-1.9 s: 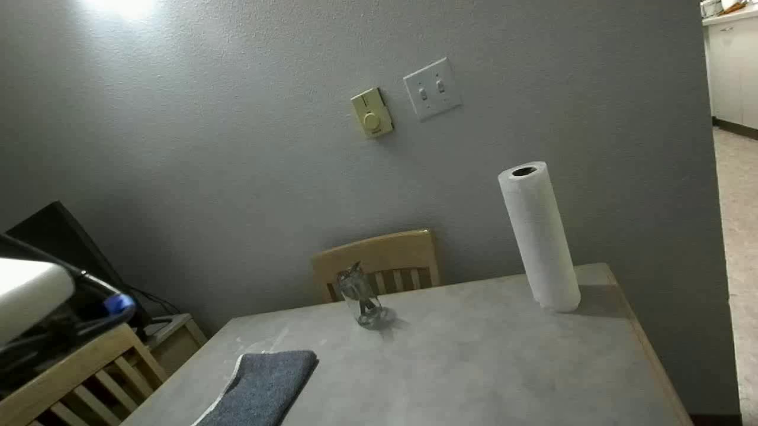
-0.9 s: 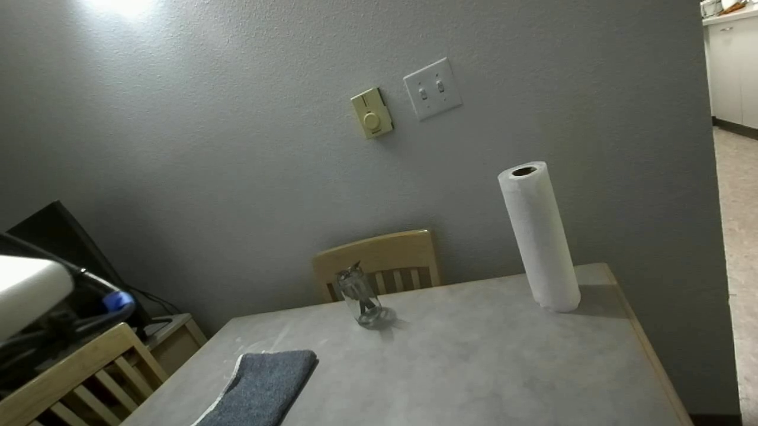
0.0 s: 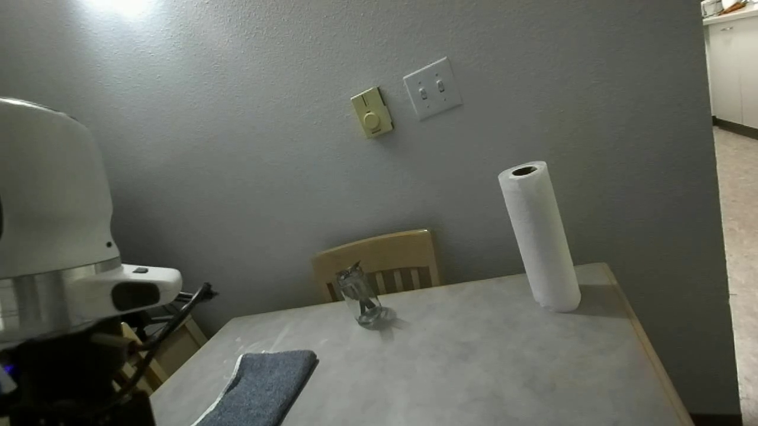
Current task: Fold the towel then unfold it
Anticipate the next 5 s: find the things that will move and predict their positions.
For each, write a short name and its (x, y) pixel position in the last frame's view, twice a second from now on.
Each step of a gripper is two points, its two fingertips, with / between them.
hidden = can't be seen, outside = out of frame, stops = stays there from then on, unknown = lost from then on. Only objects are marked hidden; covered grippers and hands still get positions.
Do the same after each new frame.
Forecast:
robot gripper: outside outside outside (103, 423)/(162, 419) (118, 416)/(175, 408) (132, 408)/(189, 397) (136, 404)/(191, 391) (127, 399)/(182, 384) (134, 401)/(189, 384) (136, 405)/(188, 387) (132, 412)/(180, 394)

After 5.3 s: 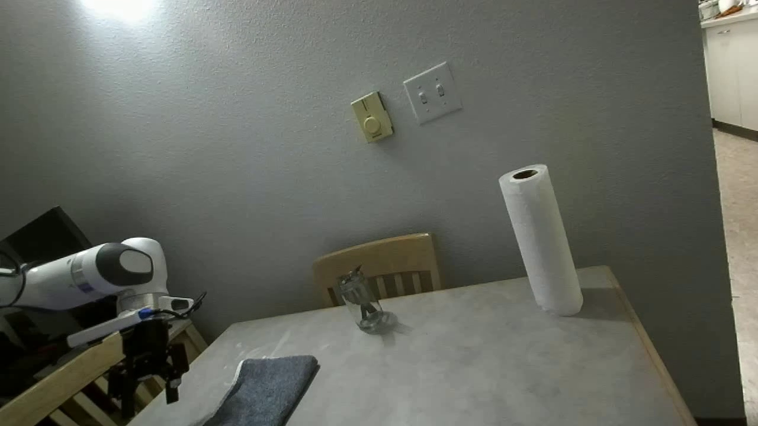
robot gripper: (128, 418)/(173, 401) (130, 417)/(175, 400) (129, 418)/(172, 402) (121, 425)/(151, 415) (118, 425)/(140, 425) (118, 425)/(140, 425) (118, 425)/(140, 425) (129, 425)/(149, 425) (143, 425)/(162, 425) (158, 425)/(174, 425) (160, 425)/(175, 425)

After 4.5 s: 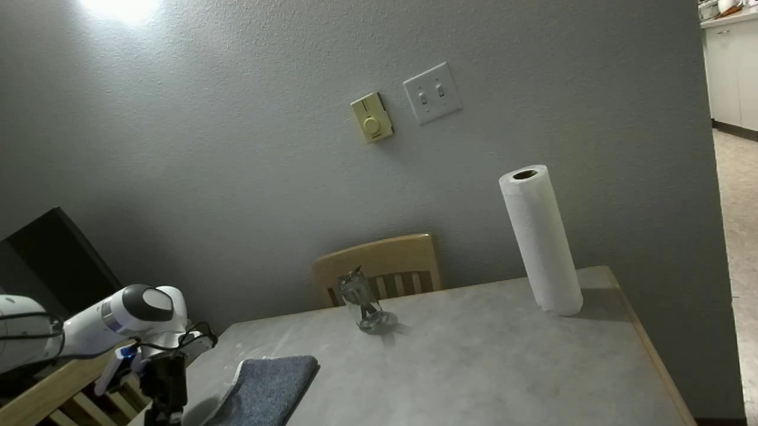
robot gripper: (159, 425)/(175, 425) (160, 425)/(175, 425) (161, 425)/(175, 425) (166, 425)/(182, 425) (168, 425)/(193, 425) (179, 425)/(200, 424) (189, 425)/(207, 423) (193, 425)/(206, 425) (186, 425)/(196, 425) (181, 425)/(190, 425) (178, 425)/(186, 425)

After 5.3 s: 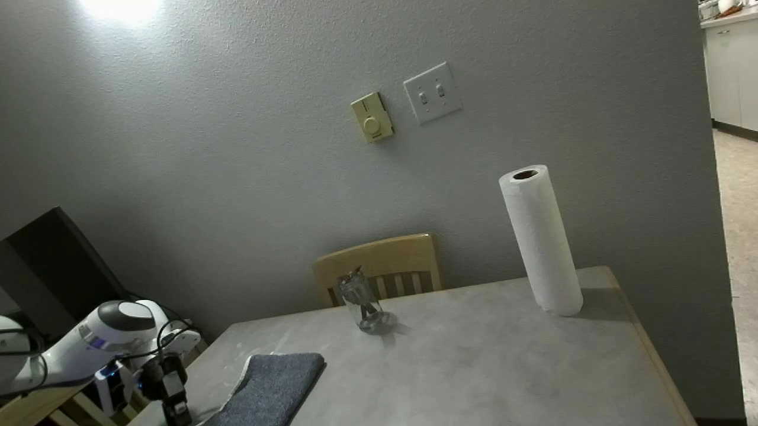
robot gripper: (180, 425)/(188, 425) (187, 425)/(194, 422) (198, 425)/(201, 418) (202, 423)/(207, 414) (204, 421)/(210, 412) (204, 420)/(211, 411) (201, 419)/(210, 410) (198, 418)/(209, 407) (201, 418)/(209, 400) (222, 397)/(227, 378) (239, 375)/(249, 361)

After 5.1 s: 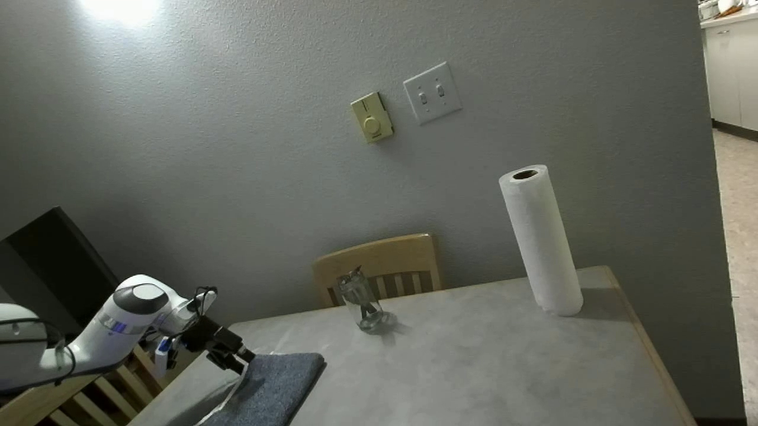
robot gripper: (242, 372)/(252, 359) (239, 377)/(249, 366) (236, 383)/(246, 374) (239, 385)/(245, 381) (239, 395)/(243, 391) (237, 396)/(241, 391) (236, 386)/(241, 381) (237, 377)/(242, 372) (236, 375)/(241, 370) (234, 374)/(239, 369) (234, 369)/(239, 364)

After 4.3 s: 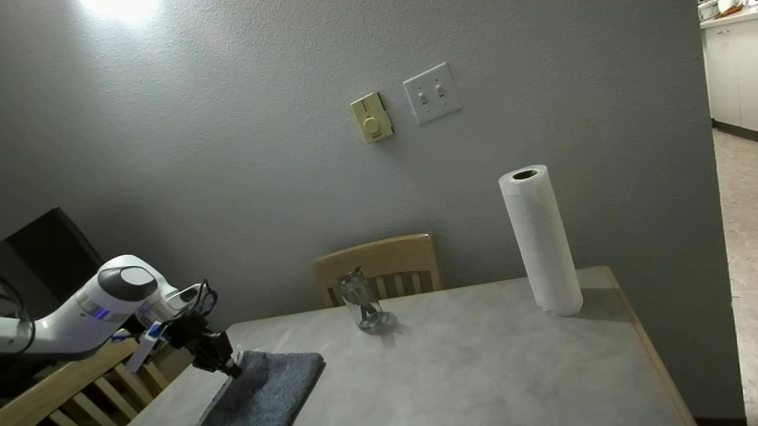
blue-grey towel: (258, 393) (257, 392) (256, 391) (256, 390) (255, 387) (255, 384) (263, 384) (274, 382) (282, 377) (291, 385) (302, 396)
robot gripper: (235, 376)/(239, 372) (234, 371)/(239, 366) (234, 366)/(238, 361) (234, 360)/(239, 355) (240, 350)/(245, 346) (245, 340)/(250, 336) (257, 344)/(262, 339) (274, 345)/(279, 339) (283, 329)/(288, 324) (274, 353)/(279, 348) (234, 382)/(249, 375)

